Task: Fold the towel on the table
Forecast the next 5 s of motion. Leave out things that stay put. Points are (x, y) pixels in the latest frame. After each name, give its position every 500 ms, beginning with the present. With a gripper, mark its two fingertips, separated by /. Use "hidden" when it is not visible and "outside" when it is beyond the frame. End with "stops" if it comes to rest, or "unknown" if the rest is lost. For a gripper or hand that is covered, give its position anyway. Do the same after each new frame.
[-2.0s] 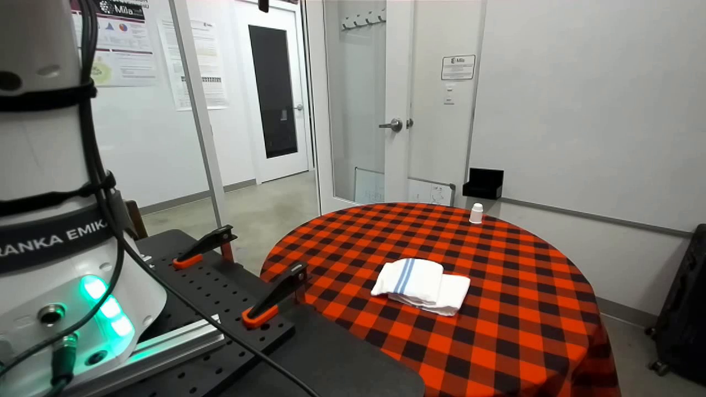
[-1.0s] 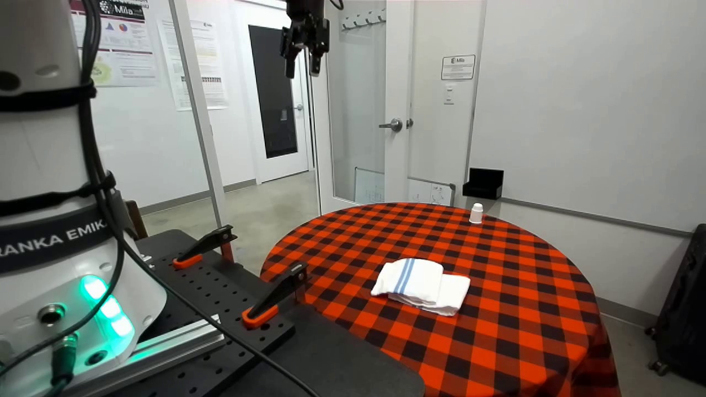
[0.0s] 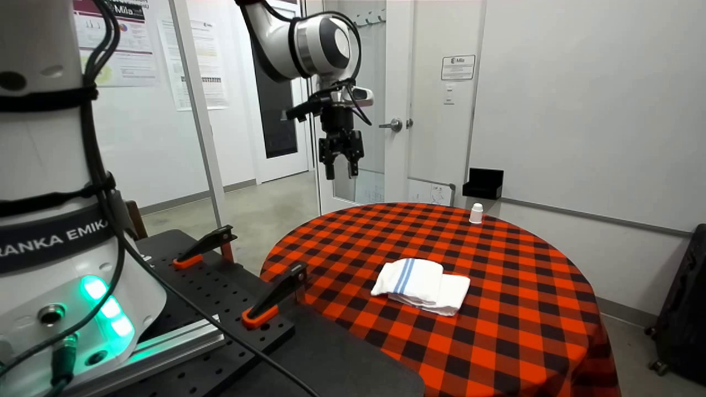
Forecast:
white towel with blue stripes: (420, 286) (420, 286) (420, 286) (420, 286) (420, 286) (420, 286) (420, 287) (413, 279) (402, 261) (391, 250) (368, 249)
gripper: (354, 179)/(333, 180) (371, 200)/(352, 201) (376, 227)/(362, 224) (391, 249)/(380, 246) (398, 264)/(391, 261) (398, 266)/(394, 265) (396, 267)/(395, 267) (383, 251)/(382, 251) (370, 208)/(370, 208) (355, 178)/(355, 178) (307, 178)/(307, 178)

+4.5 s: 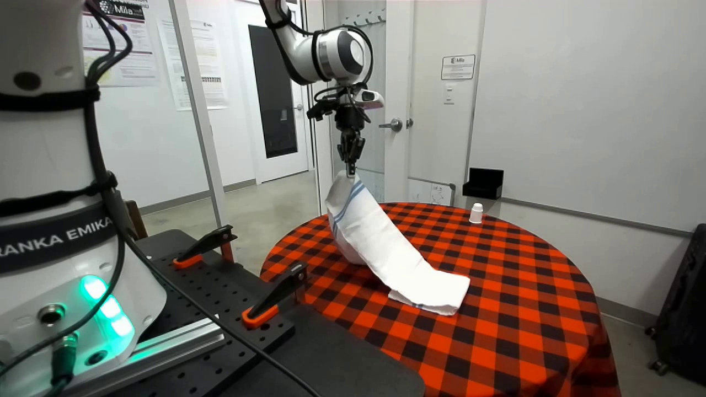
white towel with blue stripes: (390, 249) (367, 249) (339, 253) (341, 273) stops
gripper: (353, 178)/(353, 178) (304, 178)/(304, 178) (272, 184)/(271, 184) (261, 187)/(251, 183) (274, 183)/(255, 174) (312, 188)/(294, 180) (358, 202)/(336, 194) (398, 219)/(371, 210) (418, 244)/(389, 233) (428, 278)/(401, 263) (425, 296)/(399, 279)

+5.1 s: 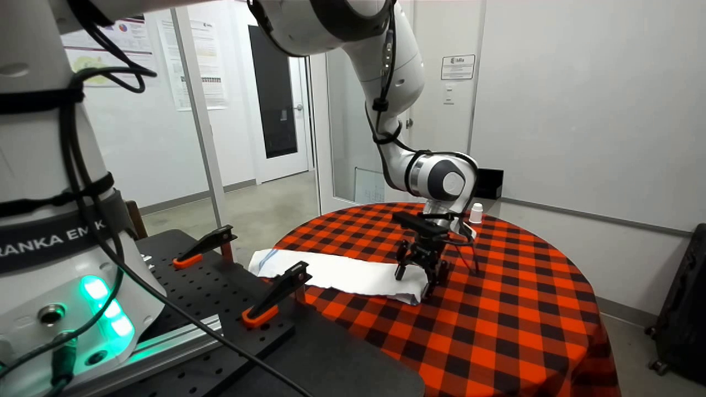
white towel with blue stripes: (341, 275) (340, 275) (339, 273) (340, 273) (344, 268) (354, 252) (362, 237) (375, 228) (396, 213) (392, 216) (375, 238)
gripper: (425, 298)/(399, 282) (419, 297)/(408, 289) (417, 292)/(415, 290) (419, 291)/(418, 290) (431, 268)/(429, 267) (431, 209)/(429, 208) (419, 184)/(418, 184) (425, 172)/(422, 172) (443, 134)/(440, 134) (418, 137)/(416, 137) (372, 176)/(370, 176)

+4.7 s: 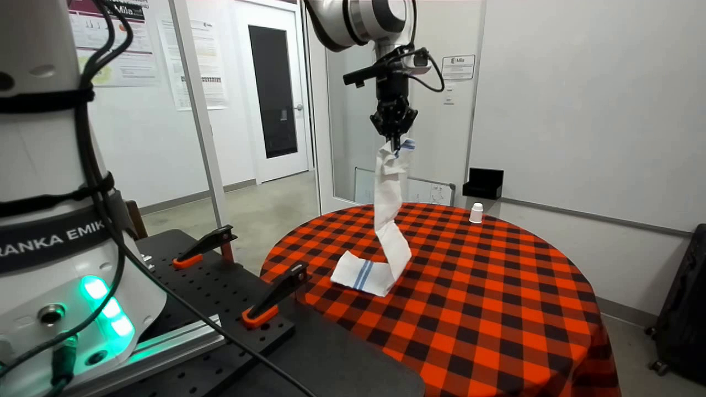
white towel with blue stripes: (382, 226) (368, 248) (357, 250) (345, 251) (351, 256) (355, 258) (355, 261) (361, 267) (368, 270) (367, 271) (361, 273)
gripper: (397, 154)/(394, 154) (349, 189)/(347, 189) (316, 196)/(315, 195) (321, 202)/(320, 201) (348, 208)/(347, 206) (357, 218)/(355, 216) (361, 229)/(360, 228) (376, 246)/(374, 246) (395, 259)/(393, 259) (393, 264)/(391, 264) (389, 269)/(387, 269)

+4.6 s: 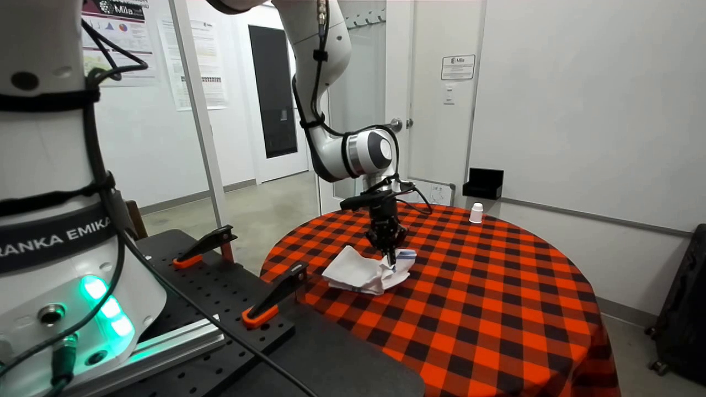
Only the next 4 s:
white towel with blue stripes: (366, 271) (360, 273) (353, 274) stops
gripper: (392, 266)/(390, 266) (387, 268)/(385, 268) (362, 268)/(360, 268) (350, 269)/(340, 270) (355, 257)/(330, 258) (350, 231)/(326, 224) (327, 207)/(304, 194) (303, 188)/(280, 179) (306, 175)/(284, 167)

